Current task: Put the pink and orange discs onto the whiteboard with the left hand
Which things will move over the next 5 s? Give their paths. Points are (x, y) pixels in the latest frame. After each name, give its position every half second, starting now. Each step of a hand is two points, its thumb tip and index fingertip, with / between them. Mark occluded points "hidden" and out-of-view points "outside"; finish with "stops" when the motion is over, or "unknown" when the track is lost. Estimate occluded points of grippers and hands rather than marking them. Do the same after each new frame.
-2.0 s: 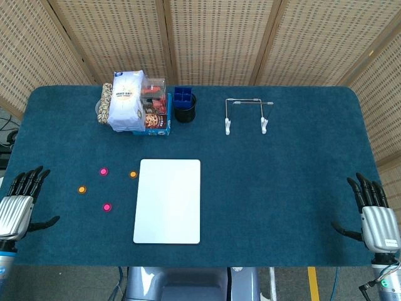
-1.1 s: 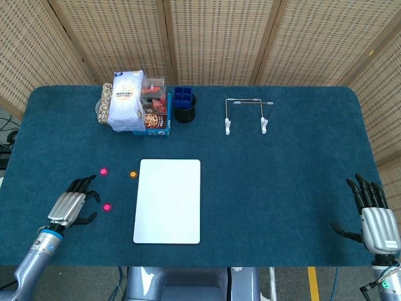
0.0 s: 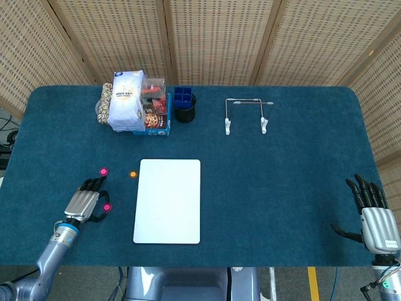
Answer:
pink disc: (107, 207) (105, 207) (123, 207) (144, 213) (150, 217) stops
orange disc: (133, 174) (133, 174) (133, 174) (133, 174) (133, 174) (133, 174) (133, 174) (132, 175) (133, 175) (141, 174) (149, 176)
left robot hand: (106, 213)/(108, 202) (105, 213)/(107, 202) (122, 213)/(125, 202) (138, 214)/(146, 196) (129, 196)/(137, 173) (130, 182)/(135, 169) (132, 180)/(134, 169) (132, 180)/(134, 170) (134, 180)/(136, 170) (137, 180)/(141, 161) (128, 182)/(133, 155)

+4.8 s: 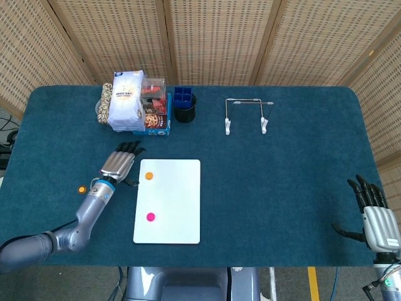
pink disc: (103, 171) (103, 171) (103, 172) (102, 173) (118, 178) (145, 191) (168, 209) (169, 213) stops
left robot hand: (138, 183)/(145, 150) (111, 179)/(115, 163) (101, 178)/(103, 167) (102, 179)/(102, 168) (116, 183)/(118, 173) (142, 196)/(146, 186) (166, 214)/(171, 204) (167, 218)/(173, 206) (148, 210)/(157, 190) (104, 201)/(110, 179) (83, 198)/(86, 180)

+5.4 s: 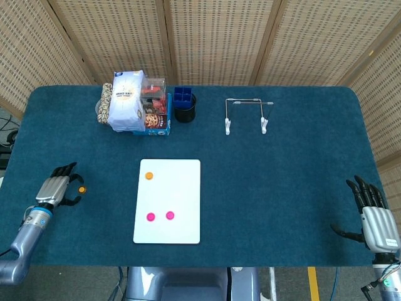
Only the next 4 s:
orange disc: (82, 189) (82, 190) (83, 187) (104, 175) (147, 167) (162, 171) stops
left robot hand: (80, 197)/(83, 183) (82, 196)/(84, 184) (83, 192)/(85, 183) (104, 180)/(106, 170) (146, 172)/(149, 163) (161, 176)/(164, 167) (162, 177)/(165, 168) (162, 177)/(167, 166) (162, 177)/(169, 162)

